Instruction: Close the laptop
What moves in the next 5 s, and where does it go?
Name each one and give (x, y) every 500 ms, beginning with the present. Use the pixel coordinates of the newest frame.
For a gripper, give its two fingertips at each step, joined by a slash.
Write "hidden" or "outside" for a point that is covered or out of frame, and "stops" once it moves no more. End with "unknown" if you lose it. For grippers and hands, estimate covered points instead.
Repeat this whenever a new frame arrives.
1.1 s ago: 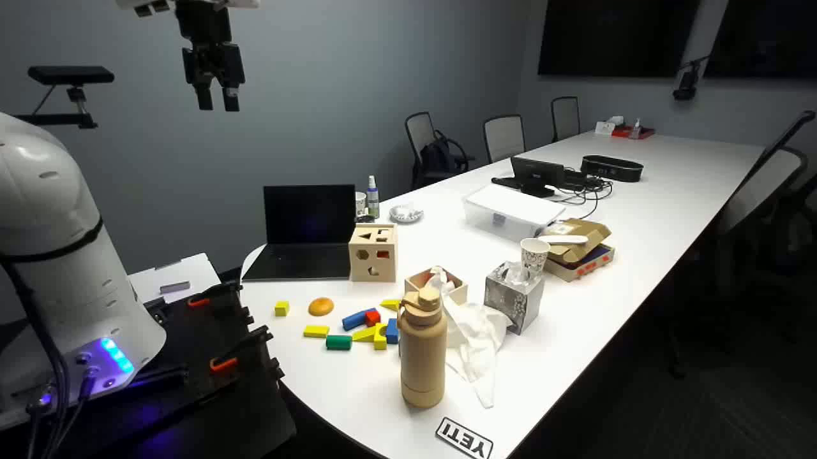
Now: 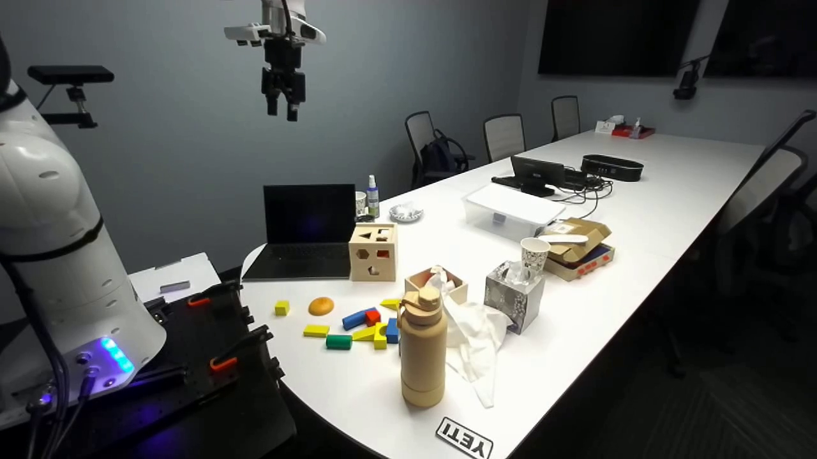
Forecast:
gripper: (293, 122)/(274, 116) (311, 139)/(295, 135) (323, 162)/(308, 157) (326, 179)/(313, 173) (328, 185)/(315, 179) (329, 191)/(317, 186) (330, 191)/(320, 186) (333, 195)/(327, 189) (329, 197)/(326, 192) stops

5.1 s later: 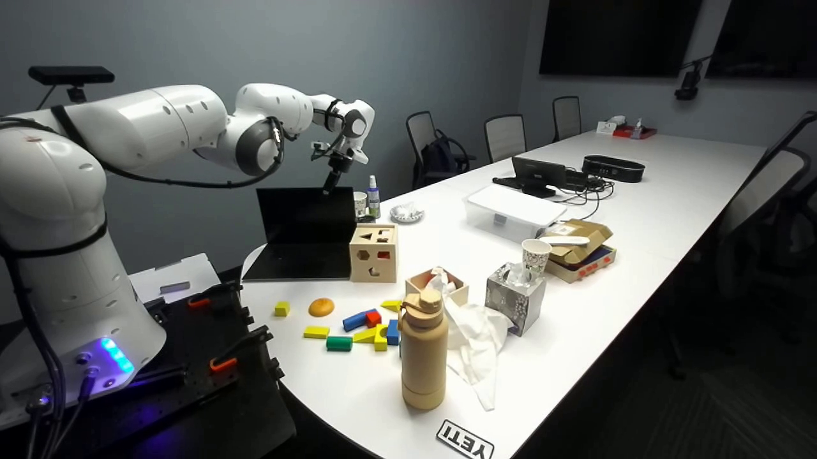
dark gray laptop: (304, 235) (303, 237) (303, 238) (302, 240) (302, 242) (301, 244) (301, 249) (301, 256) stops
gripper: (323, 201)/(327, 197) (321, 201)/(323, 200) (321, 204)/(323, 203) (318, 212)/(321, 211) (317, 212)/(321, 212) (310, 212)/(315, 216) (305, 222)/(309, 228) (299, 244)/(304, 249) (295, 260)/(301, 263) (314, 243)/(323, 244) (335, 210)/(343, 206)

